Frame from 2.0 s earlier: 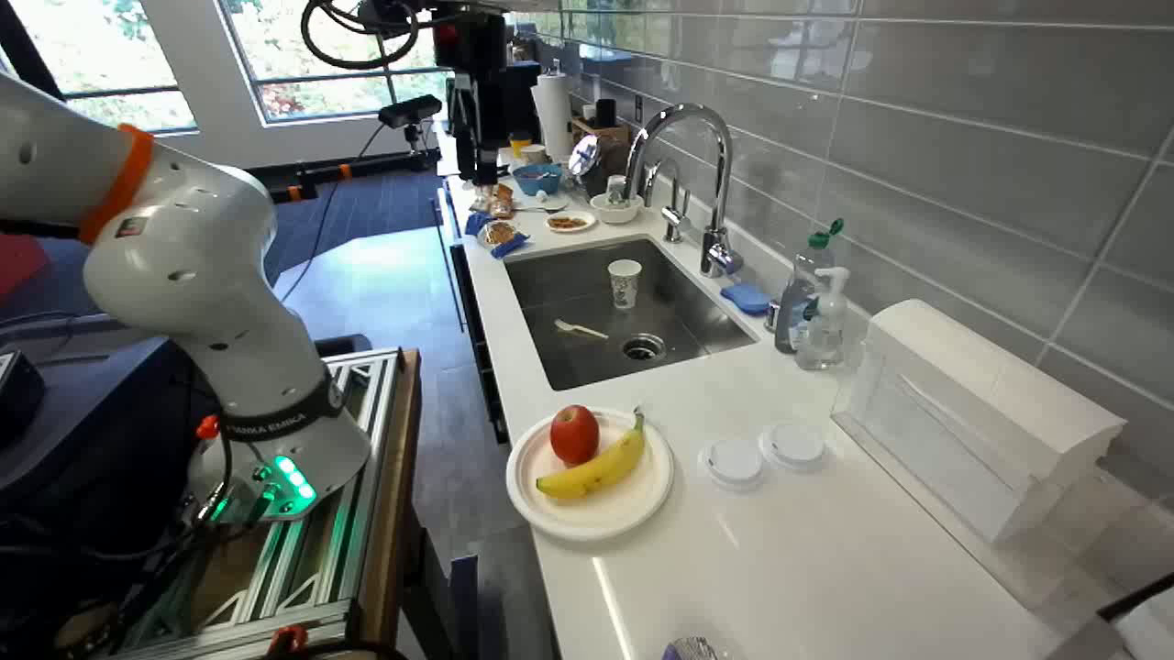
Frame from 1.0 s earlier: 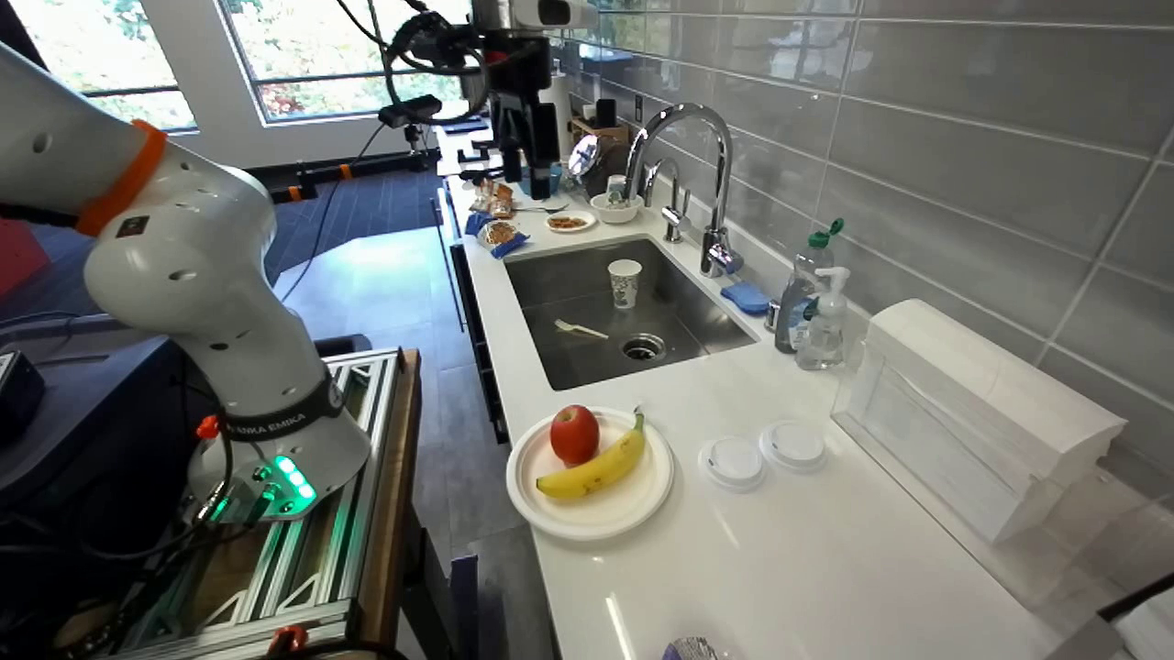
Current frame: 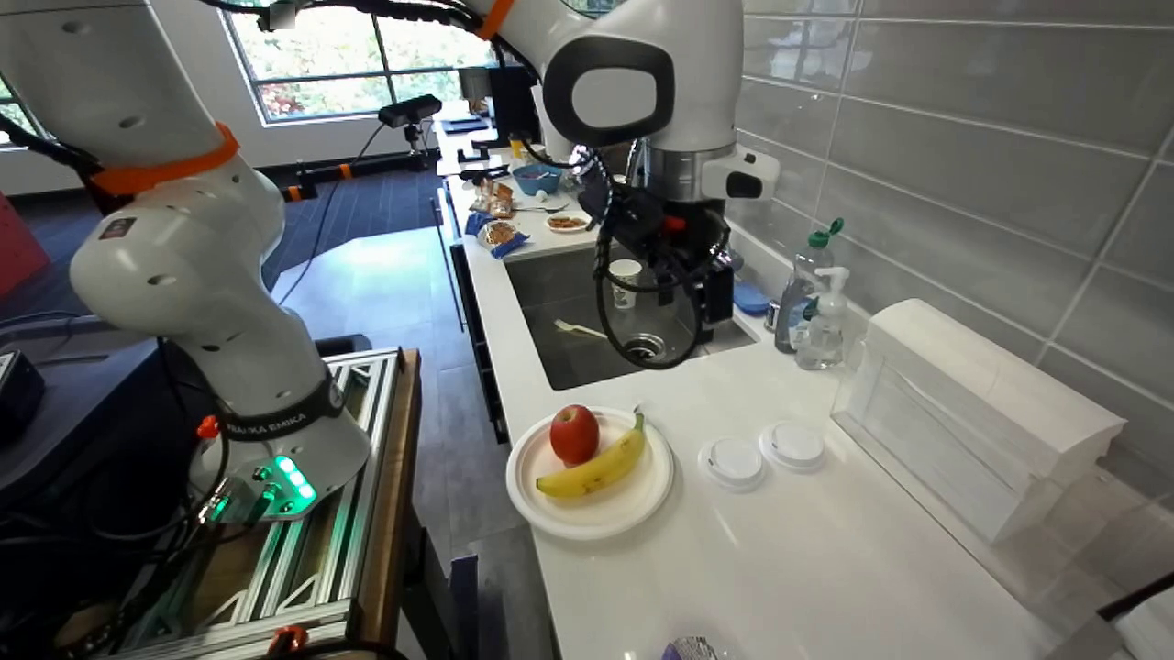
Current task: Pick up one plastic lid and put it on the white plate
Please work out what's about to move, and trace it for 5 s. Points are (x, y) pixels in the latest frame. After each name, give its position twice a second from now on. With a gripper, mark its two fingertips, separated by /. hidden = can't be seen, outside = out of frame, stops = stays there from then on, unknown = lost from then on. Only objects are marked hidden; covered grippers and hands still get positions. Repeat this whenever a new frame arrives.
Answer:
white plastic lid: (732, 464) (732, 464) (732, 464) (732, 464) (732, 464) (732, 464) (732, 464) (732, 464) (727, 462) (721, 453) (715, 443)
gripper: (703, 342)/(666, 307) (720, 357)/(682, 321) (712, 360)/(678, 324) (724, 391)/(696, 352) (742, 424)/(715, 381) (747, 446)/(724, 401) (751, 469)/(730, 422) (749, 482)/(730, 434) (748, 485)/(730, 437) (752, 476)/(739, 445) (744, 459)/(741, 452)

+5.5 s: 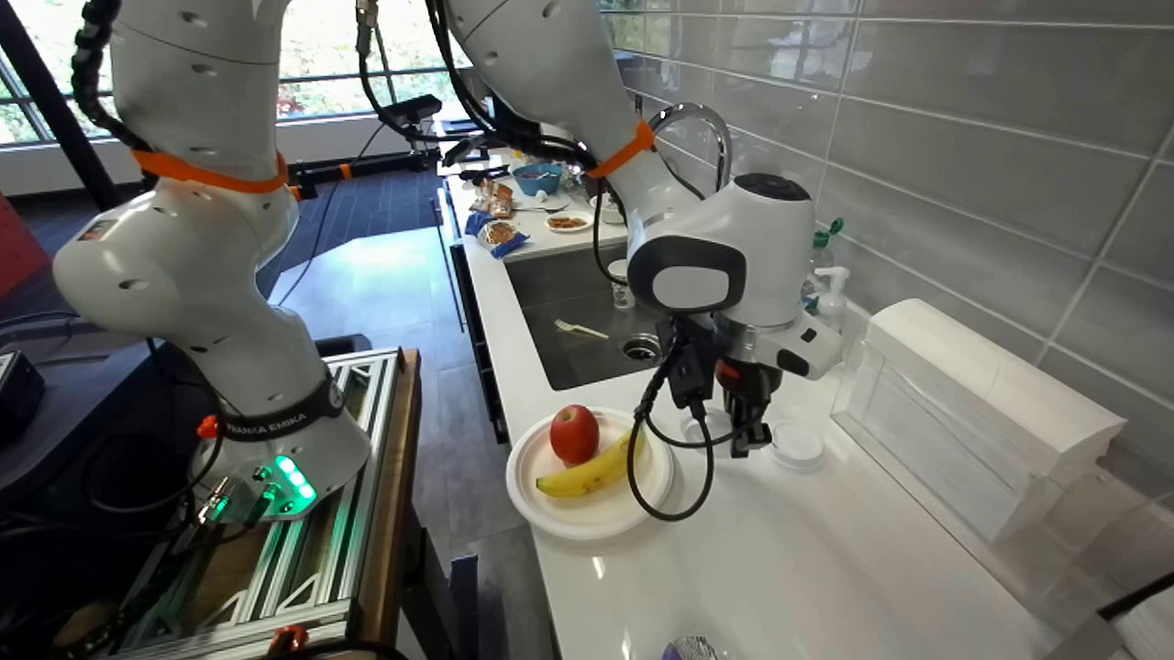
white plastic lid: (708, 433) (704, 431) (704, 433) (697, 442) (661, 446) (599, 428) (591, 420) (565, 401) (552, 400) (539, 417) (526, 447)
gripper: (738, 455)/(736, 449) (736, 457)/(733, 450) (736, 458)/(733, 452) (737, 465)/(734, 459) (693, 481)/(689, 477) (630, 450)/(627, 447) (624, 444)/(621, 441) (594, 420)/(592, 418) (573, 408)/(572, 407) (579, 395)/(572, 394) (597, 383)/(583, 382)

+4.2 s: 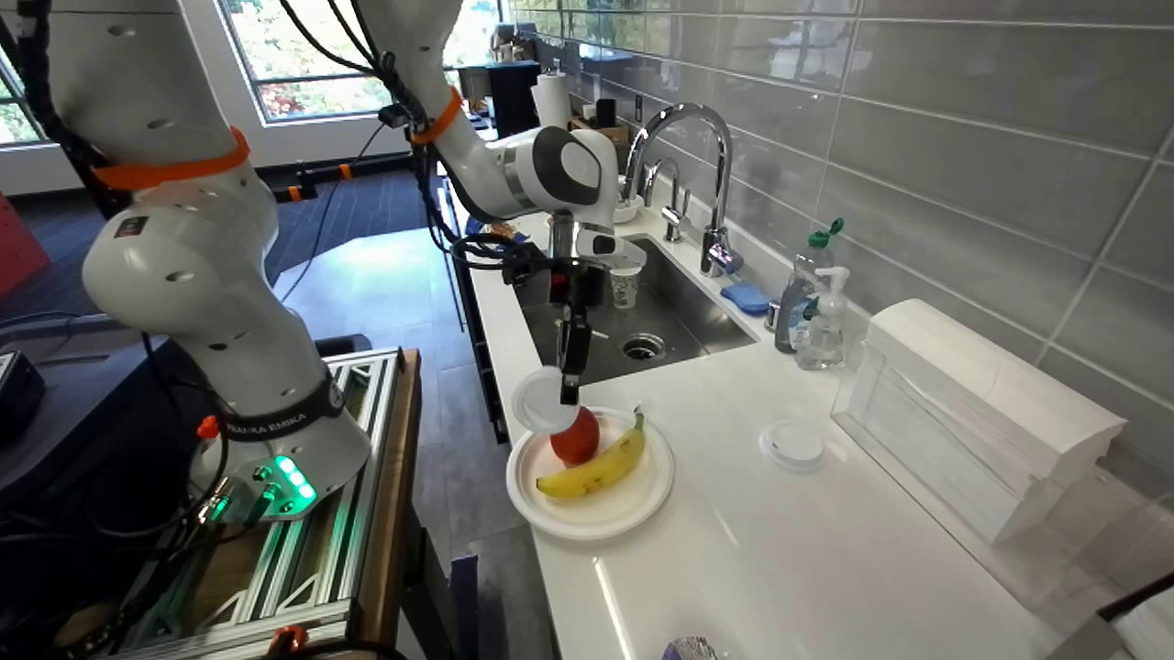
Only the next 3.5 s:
white plastic lid: (547, 400) (534, 429) (525, 451) stops
gripper: (572, 404)/(569, 403) (588, 390)/(578, 389) (596, 377)/(577, 374) (582, 368)/(555, 348) (577, 367)/(554, 327) (583, 377)/(558, 330) stops

